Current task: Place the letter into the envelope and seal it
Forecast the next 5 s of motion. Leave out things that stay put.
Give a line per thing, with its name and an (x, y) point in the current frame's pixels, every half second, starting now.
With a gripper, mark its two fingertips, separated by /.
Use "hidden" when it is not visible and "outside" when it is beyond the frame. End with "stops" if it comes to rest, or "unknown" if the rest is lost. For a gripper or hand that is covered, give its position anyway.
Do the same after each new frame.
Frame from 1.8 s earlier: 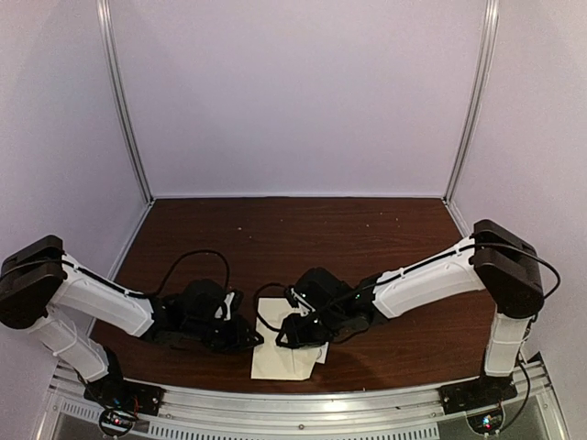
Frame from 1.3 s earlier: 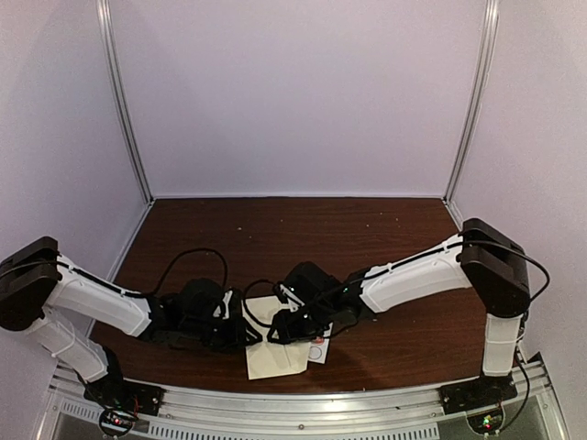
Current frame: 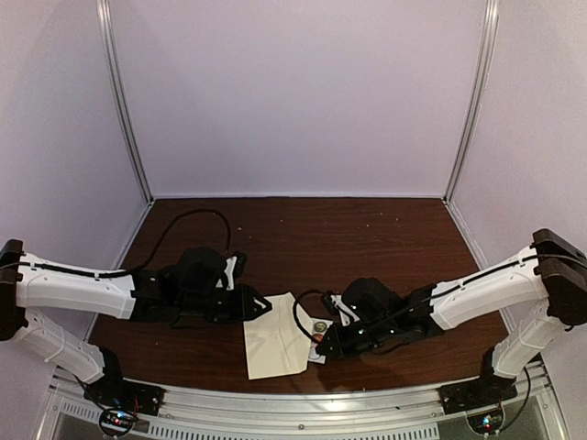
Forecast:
white sticker sheet: (318, 341) (318, 341) (333, 336) stops
red round seal sticker: (317, 339) (317, 339) (334, 333) (338, 332) (338, 332) (338, 332) (338, 332) (338, 332) (338, 332) (338, 332) (341, 324)
robot's left gripper: (262, 309)/(270, 306) (260, 310)/(268, 307) (259, 312)/(267, 310) (291, 310)/(300, 308) (333, 317)/(340, 316) (330, 324)/(334, 324) (325, 333)/(328, 333) stops
robot's right gripper: (317, 351)/(321, 351) (313, 357)/(317, 357) (345, 344)/(349, 344) (360, 324)/(366, 325) (351, 324)/(357, 325) (344, 326)/(350, 327) (343, 327)/(348, 328) (340, 327)/(344, 328) (340, 327)/(342, 328) (342, 327)/(342, 327) (342, 314)/(342, 314)

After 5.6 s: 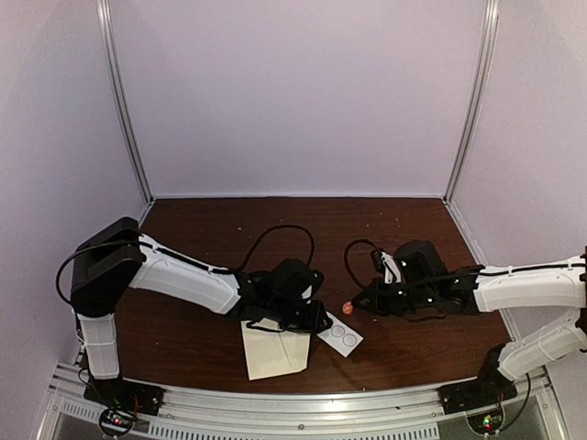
cream envelope: (275, 336) (275, 336) (275, 336) (274, 336) (270, 336) (260, 336) (250, 337) (241, 336) (245, 334) (271, 338) (267, 342)
red round seal sticker: (348, 308) (358, 297) stops
robot's left gripper: (325, 326)/(331, 326) (299, 292)/(328, 291) (282, 316)/(320, 320) (282, 317)/(317, 324) (288, 319)/(308, 324) (287, 318)/(300, 322) (278, 320)/(286, 322) (269, 322)/(272, 322) (270, 323)/(270, 323) (297, 327)/(297, 327) (278, 335)/(278, 335)
robot's right gripper: (353, 302)/(353, 302) (368, 288)/(368, 288) stops

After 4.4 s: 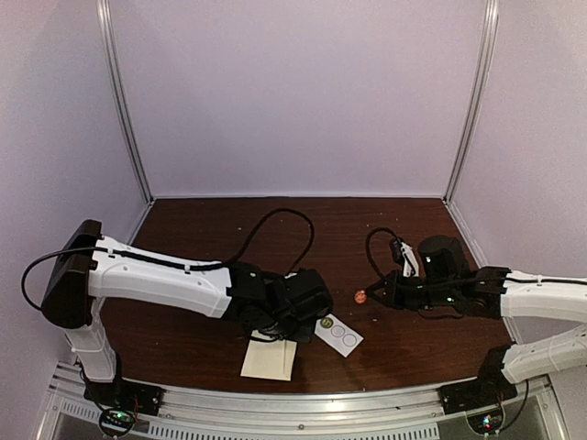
cream envelope: (272, 337) (266, 342) (268, 344) (273, 345) (287, 341) stops
red round seal sticker: (360, 297) (360, 297) (359, 299) (356, 302) (354, 305) (355, 306) (354, 307) (353, 307) (347, 310) (326, 319) (306, 328)
robot's left gripper: (300, 326)/(300, 326) (281, 335)/(281, 335) (275, 337)/(275, 337) (272, 342)/(272, 342) (290, 341)/(290, 341) (292, 325)/(308, 335) (306, 330)/(314, 333) (296, 346)/(299, 348) (290, 353)/(291, 354) (285, 357)/(286, 357) (286, 356)/(286, 357)
robot's right gripper: (367, 292)/(367, 292) (367, 292)/(367, 292) (366, 294)/(366, 294) (361, 299)/(361, 299) (360, 301)/(360, 301) (360, 302)/(360, 302) (361, 301)/(361, 301) (360, 301)/(360, 301) (354, 306)/(354, 306) (332, 316)/(332, 316) (310, 326)/(310, 326)

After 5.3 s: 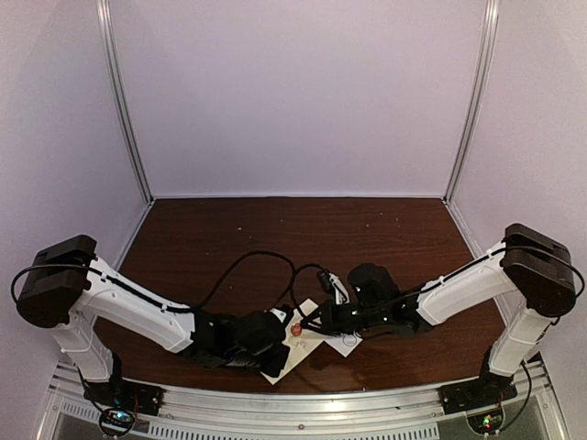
robot's left gripper: (286, 356)/(286, 356) (286, 356)/(286, 356) (286, 356)/(286, 356) (286, 356)/(286, 356) (286, 356)/(286, 356) (286, 356)/(286, 356) (287, 356)/(287, 356) (286, 354)/(289, 356) (284, 338)/(287, 338) (291, 328)/(292, 328) (294, 328)/(294, 328)

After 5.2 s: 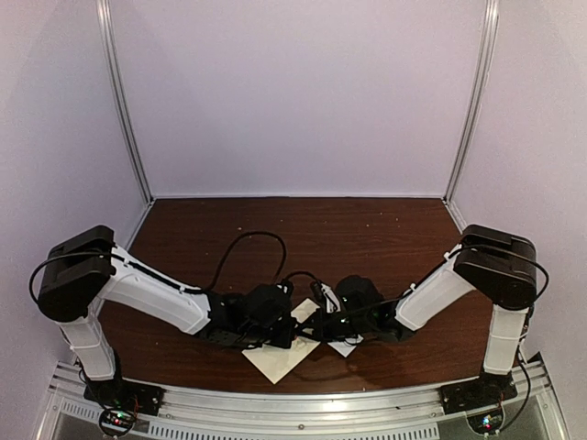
robot's left gripper: (293, 330)/(293, 330) (293, 333)/(293, 333) (293, 333)/(293, 333) (294, 333)/(294, 333) (294, 333)/(294, 333) (293, 332)/(293, 332) (293, 332)/(293, 332) (293, 335)/(293, 335) (294, 340)/(294, 340) (287, 348)/(287, 348) (286, 334)/(286, 334)

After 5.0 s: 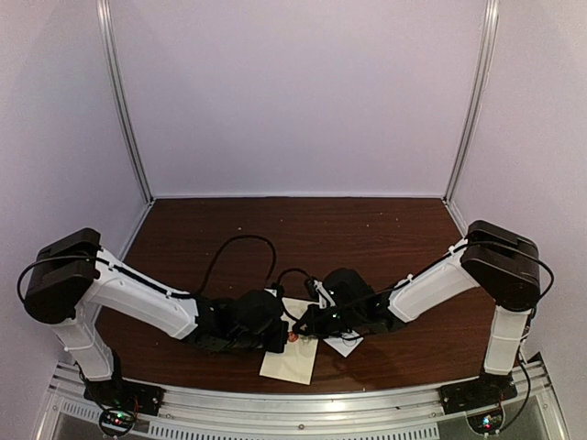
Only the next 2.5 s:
robot's left gripper: (287, 334)/(287, 334) (289, 332)/(289, 332) (290, 333)/(290, 333) (288, 334)/(288, 334) (272, 313)/(279, 314) (225, 249)/(258, 248)
robot's right gripper: (295, 329)/(295, 329) (294, 329)/(294, 329) (294, 329)/(294, 329) (294, 329)/(294, 329) (303, 305)/(314, 306) (350, 248)/(381, 254)

